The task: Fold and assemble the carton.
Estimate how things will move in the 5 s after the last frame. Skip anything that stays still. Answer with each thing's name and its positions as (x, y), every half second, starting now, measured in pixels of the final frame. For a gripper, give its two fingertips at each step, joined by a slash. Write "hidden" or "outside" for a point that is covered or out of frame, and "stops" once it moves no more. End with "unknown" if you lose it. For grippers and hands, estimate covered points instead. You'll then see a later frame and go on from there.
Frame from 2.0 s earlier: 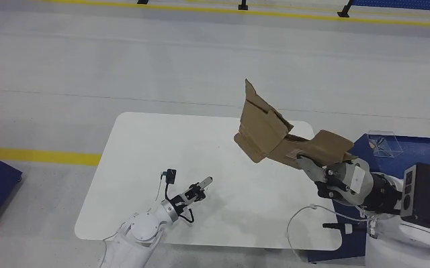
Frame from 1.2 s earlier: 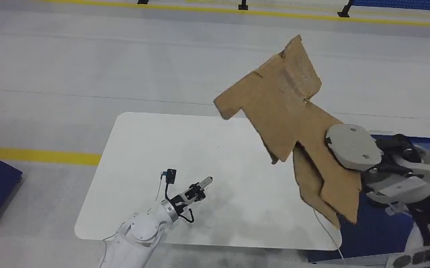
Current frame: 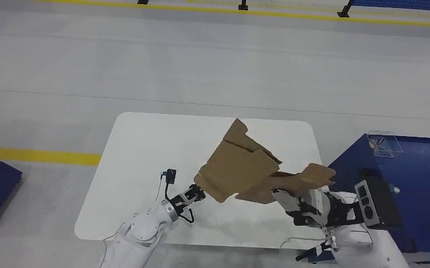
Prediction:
brown cardboard carton: (254, 170) (239, 172) (242, 163) (265, 146) (259, 164) (247, 166) (233, 164) (218, 163) (235, 170) (228, 171) (226, 190)
robot's left gripper: (204, 189)/(211, 178) (204, 189)/(211, 178) (204, 189)/(211, 178) (204, 189)/(211, 178) (199, 179)/(205, 168) (211, 191)/(203, 174) (219, 193)/(218, 190) (210, 163)/(209, 163) (225, 166)/(224, 166) (221, 163)/(219, 162) (169, 148)/(144, 135)
robot's right gripper: (274, 188)/(274, 187) (258, 188)/(258, 187) (277, 158)/(277, 159) (264, 154)/(264, 154) (285, 163)/(285, 163) (248, 191)/(248, 191) (239, 195)/(238, 195) (270, 198)/(249, 181) (249, 202)/(236, 182) (235, 188)/(235, 188) (226, 197)/(226, 197)

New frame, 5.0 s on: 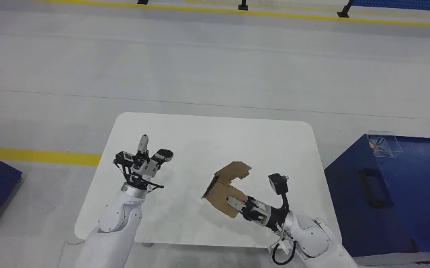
brown cardboard carton: (226, 190) (219, 211) (215, 219) (219, 209) (227, 214) (224, 224) (220, 223) (219, 219) (217, 205) (220, 185) (224, 181)
robot's left gripper: (169, 148)/(144, 135) (212, 165)/(192, 144) (216, 189)/(201, 161) (187, 174)/(193, 165) (177, 197)/(204, 205) (194, 205)/(213, 211) (184, 203)/(206, 210) (203, 209)/(203, 209) (203, 190)/(203, 190) (211, 182)/(210, 182) (221, 193)/(221, 192)
robot's right gripper: (226, 197)/(226, 197) (219, 228)/(219, 228) (222, 224)/(222, 224) (233, 213)/(232, 213) (235, 219)/(235, 219) (232, 228)/(232, 228) (231, 230)/(231, 229) (231, 224)/(231, 223) (264, 200)/(254, 183) (272, 181)/(274, 165) (256, 183)/(273, 166)

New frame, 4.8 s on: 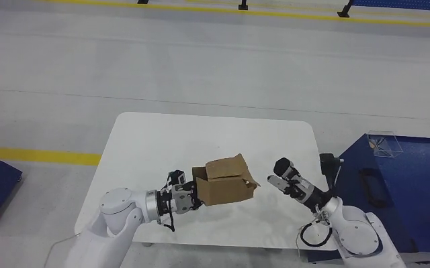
brown cardboard carton: (224, 182) (224, 180) (223, 181) (225, 183) (231, 192) (232, 194) (231, 193) (230, 190) (225, 180) (220, 175) (221, 177)
robot's left gripper: (218, 190)/(218, 190) (219, 190)/(219, 190) (217, 190)/(217, 190) (219, 191)/(219, 190) (226, 202)/(226, 202) (223, 200)/(223, 200) (225, 200)/(225, 199) (225, 200)/(225, 199) (219, 187)/(219, 186) stops
robot's right gripper: (269, 178)/(277, 162) (240, 201)/(257, 180) (250, 193)/(266, 172) (250, 189)/(268, 170) (242, 184)/(263, 168) (259, 179)/(274, 162) (248, 183)/(266, 167) (245, 185)/(262, 169) (260, 180)/(276, 165) (247, 184)/(267, 168) (251, 179)/(272, 164)

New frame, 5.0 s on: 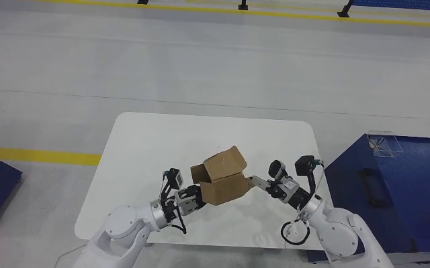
brown cardboard carton: (221, 177) (225, 179) (227, 181) (226, 179) (226, 179) (227, 180) (227, 180) (225, 180) (224, 178) (227, 179) (229, 182)
robot's left gripper: (219, 186)/(219, 186) (226, 194)/(226, 193) (220, 186)/(220, 185) (221, 186)/(221, 185) (221, 186)/(221, 186) (221, 186)/(221, 186) (222, 187)/(221, 187) (221, 186)/(221, 186) (221, 185)/(221, 185) (224, 187)/(224, 187) (225, 190)/(225, 189)
robot's right gripper: (251, 179)/(272, 164) (245, 181)/(265, 165) (253, 175)/(272, 161) (239, 183)/(259, 168) (248, 165)/(275, 152) (244, 163)/(277, 148) (239, 169)/(273, 152) (236, 175)/(269, 156) (254, 173)/(285, 163) (253, 178)/(267, 170) (246, 177)/(261, 168)

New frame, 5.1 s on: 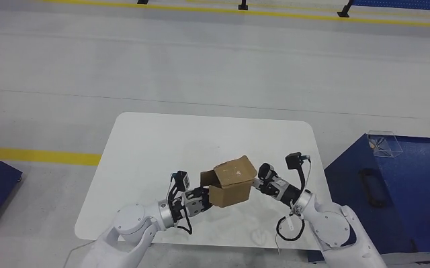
brown cardboard carton: (230, 182) (230, 184) (228, 182) (229, 181) (232, 178) (239, 176) (227, 191) (219, 201) stops
robot's left gripper: (225, 190)/(225, 189) (225, 191)/(225, 190) (224, 191)/(224, 191) (226, 190)/(225, 189) (229, 188)/(229, 188) (233, 186)/(233, 186) (233, 209)/(232, 209) (230, 216)/(221, 204) (207, 225)/(199, 184) (199, 224)/(199, 184) (185, 238)/(211, 211)
robot's right gripper: (245, 178)/(261, 168) (241, 179)/(258, 169) (248, 177)/(264, 168) (246, 177)/(261, 168) (274, 155)/(286, 150) (289, 147)/(297, 146) (289, 147)/(297, 146) (289, 147)/(297, 146) (267, 160)/(286, 153) (250, 175)/(274, 163) (233, 202)/(262, 183)

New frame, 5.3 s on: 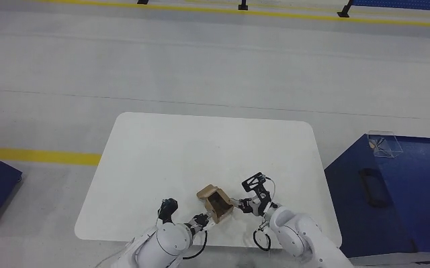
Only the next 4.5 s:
robot's left gripper: (187, 237)/(214, 210) (191, 234)/(217, 208) (198, 229)/(223, 201) (205, 221)/(217, 191) (209, 220)/(211, 188) (204, 209)/(193, 183) (198, 199)/(185, 178) (199, 191)/(184, 174) (211, 198)/(201, 183) (204, 201)/(194, 179)
robot's right gripper: (229, 201)/(259, 183) (226, 198)/(255, 182) (227, 184)/(256, 166) (230, 182)/(261, 166) (229, 184)/(260, 166) (224, 192)/(254, 172) (223, 194)/(253, 174) (224, 196)/(253, 176) (234, 188)/(266, 172) (236, 189)/(269, 172)

